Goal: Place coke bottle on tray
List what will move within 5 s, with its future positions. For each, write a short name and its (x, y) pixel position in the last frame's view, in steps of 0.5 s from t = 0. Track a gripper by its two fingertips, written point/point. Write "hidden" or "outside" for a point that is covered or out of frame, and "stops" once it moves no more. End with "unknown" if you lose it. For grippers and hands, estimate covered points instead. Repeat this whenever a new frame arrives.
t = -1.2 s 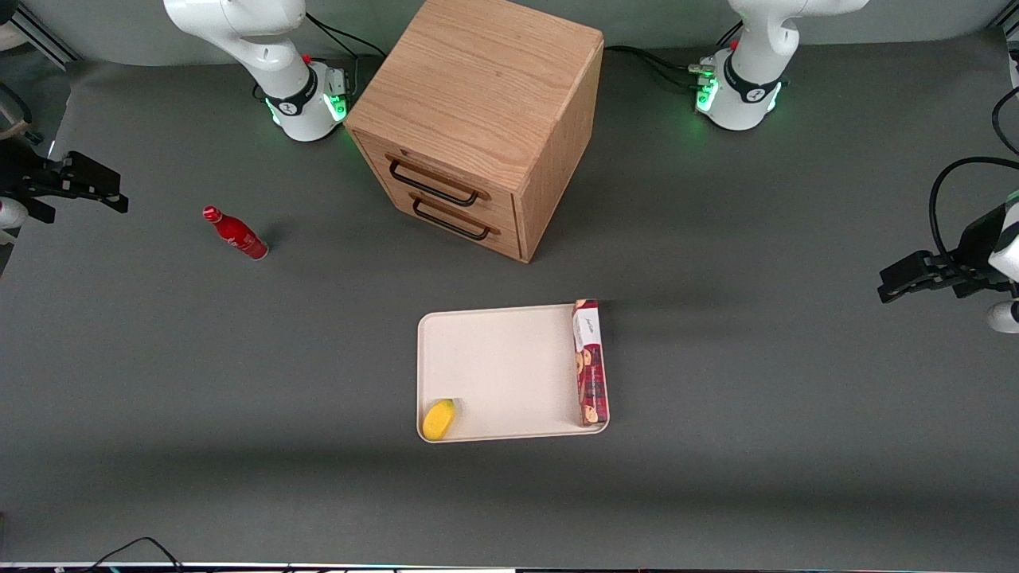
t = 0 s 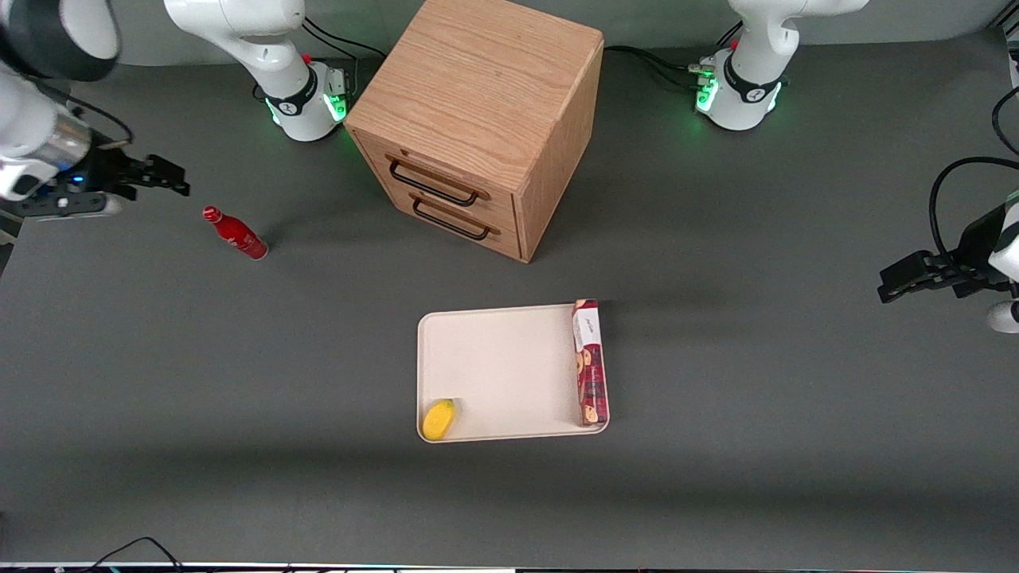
red coke bottle: (237, 234) (237, 234) (237, 234) (237, 234) (217, 226) (162, 199) (225, 203) (392, 279) (422, 324) (435, 337) (435, 337)
gripper: (140, 196)/(189, 192) (189, 212)/(232, 209) (194, 218)/(236, 216) (211, 220)/(225, 219) (192, 216)/(207, 215) (113, 175)/(133, 172) (189, 184)/(211, 182) (359, 264)/(377, 267) (403, 313)/(418, 319) (417, 326)/(432, 332) (388, 314)/(429, 326)

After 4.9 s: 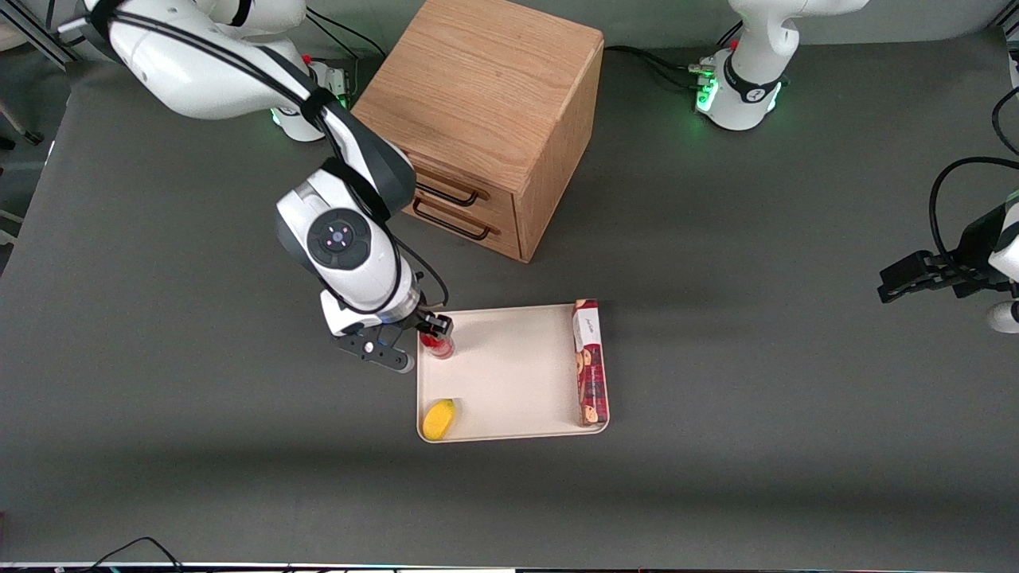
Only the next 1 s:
gripper: (407, 324)/(438, 335) (261, 223)/(325, 230) (104, 180)/(169, 183)

